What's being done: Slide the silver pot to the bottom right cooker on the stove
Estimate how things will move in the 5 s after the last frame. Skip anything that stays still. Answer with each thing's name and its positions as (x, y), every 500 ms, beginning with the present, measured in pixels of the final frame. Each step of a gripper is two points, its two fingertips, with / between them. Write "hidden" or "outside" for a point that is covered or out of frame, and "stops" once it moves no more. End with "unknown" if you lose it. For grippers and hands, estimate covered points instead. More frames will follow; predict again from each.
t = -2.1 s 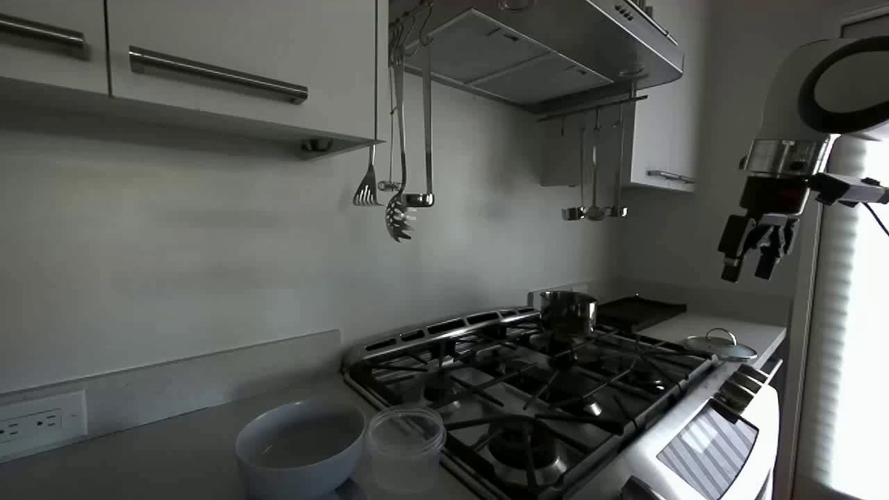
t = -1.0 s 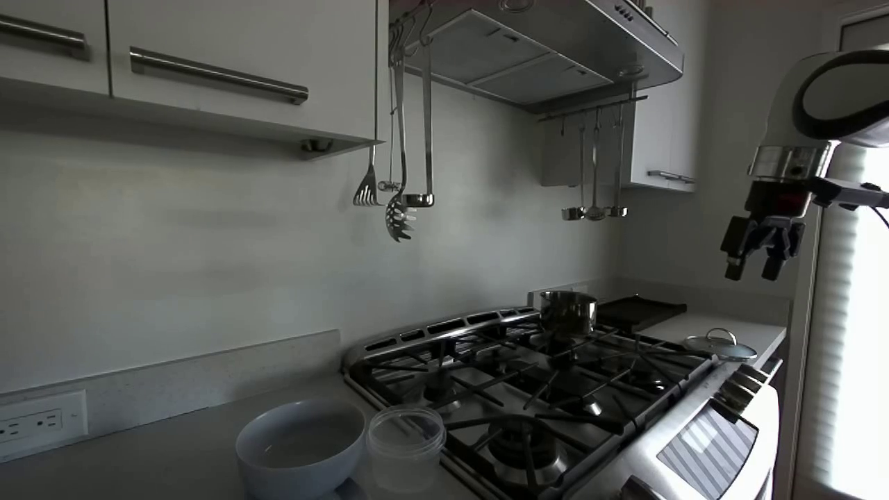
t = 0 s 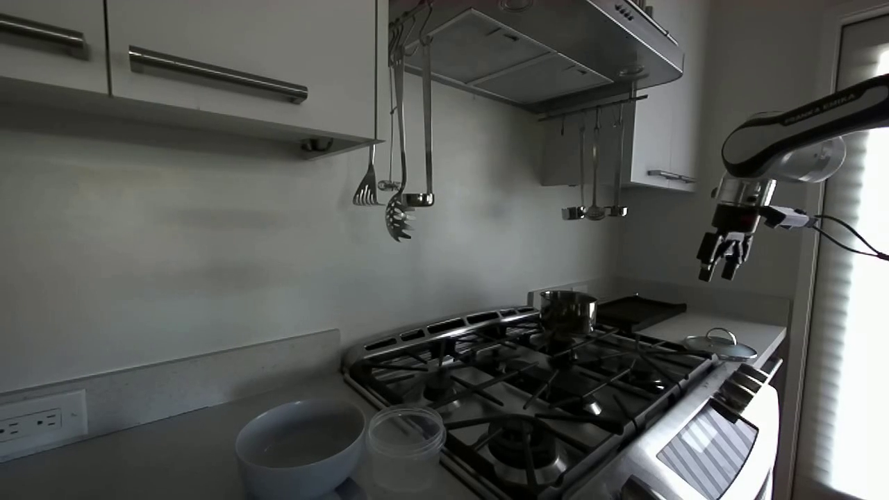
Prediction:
gripper: (725, 280)/(704, 282) (728, 283)/(702, 280) (705, 286)/(685, 274) (691, 289)/(674, 273) (689, 289)/(675, 272) (684, 295)/(675, 276) (663, 293)/(656, 274) (653, 298)/(645, 278) (645, 301)/(636, 280) (643, 304)/(632, 284) (634, 302)/(629, 294)

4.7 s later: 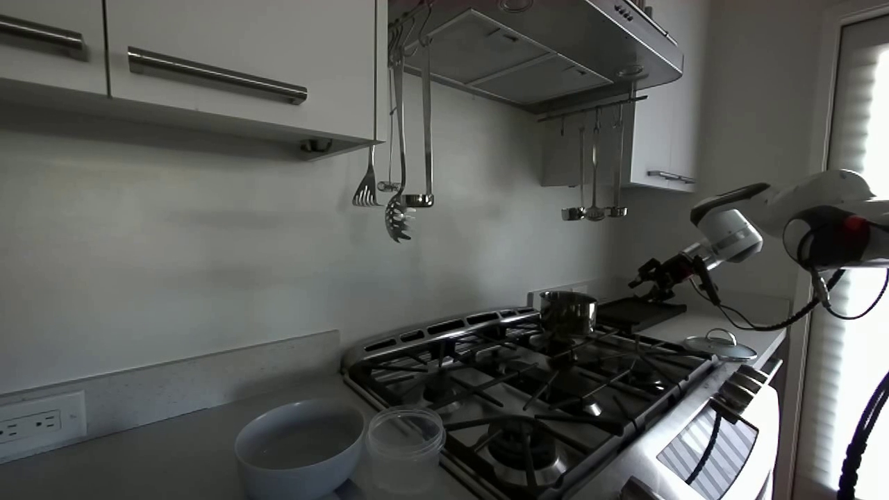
gripper: (638, 304)/(629, 289) (634, 303)/(629, 294) (627, 298)/(625, 294) (625, 296)/(624, 293) (628, 299)/(626, 296) (632, 302)/(631, 298) (637, 303)/(636, 300) (645, 305)/(644, 301) (655, 305)/(653, 302) (663, 311)/(662, 307) (676, 312)/(673, 307)

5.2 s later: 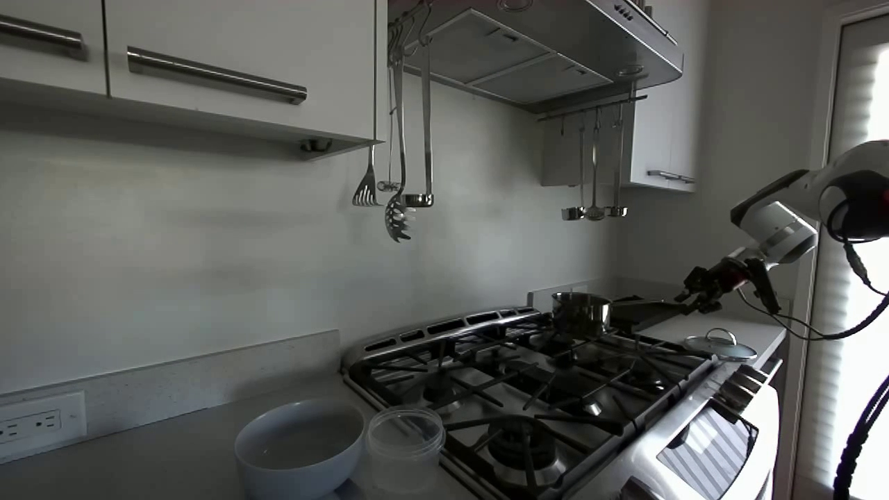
silver pot with long handle: (583, 312) (583, 312) (583, 312) (583, 312) (583, 312) (583, 312) (583, 312) (583, 311) (589, 314) (598, 318) (614, 324)
gripper: (682, 315)/(677, 304) (674, 314)/(663, 290) (649, 312)/(642, 286) (636, 308)/(634, 297) (634, 306)/(633, 301) (642, 313)/(638, 291) (641, 307)/(639, 294) (642, 305)/(641, 303) (646, 305)/(646, 303) (658, 306)/(658, 305) (676, 311)/(675, 309)

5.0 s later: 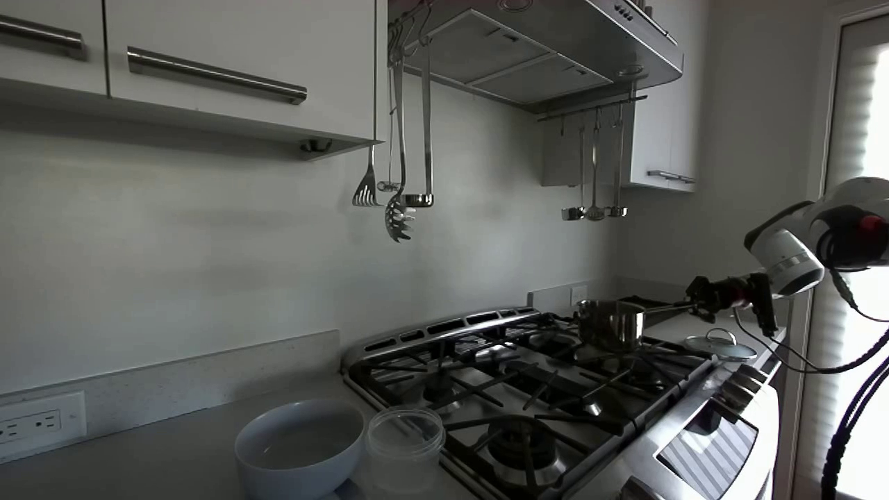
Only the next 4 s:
silver pot with long handle: (614, 324) (628, 326) (638, 328) stops
gripper: (676, 311)/(675, 309) (691, 313)/(691, 311) (702, 314)/(702, 312) (705, 316)/(704, 313) (720, 335)/(713, 313) (735, 328)/(721, 298) (760, 306)/(738, 282) (765, 272)/(739, 258) (730, 254)/(707, 245)

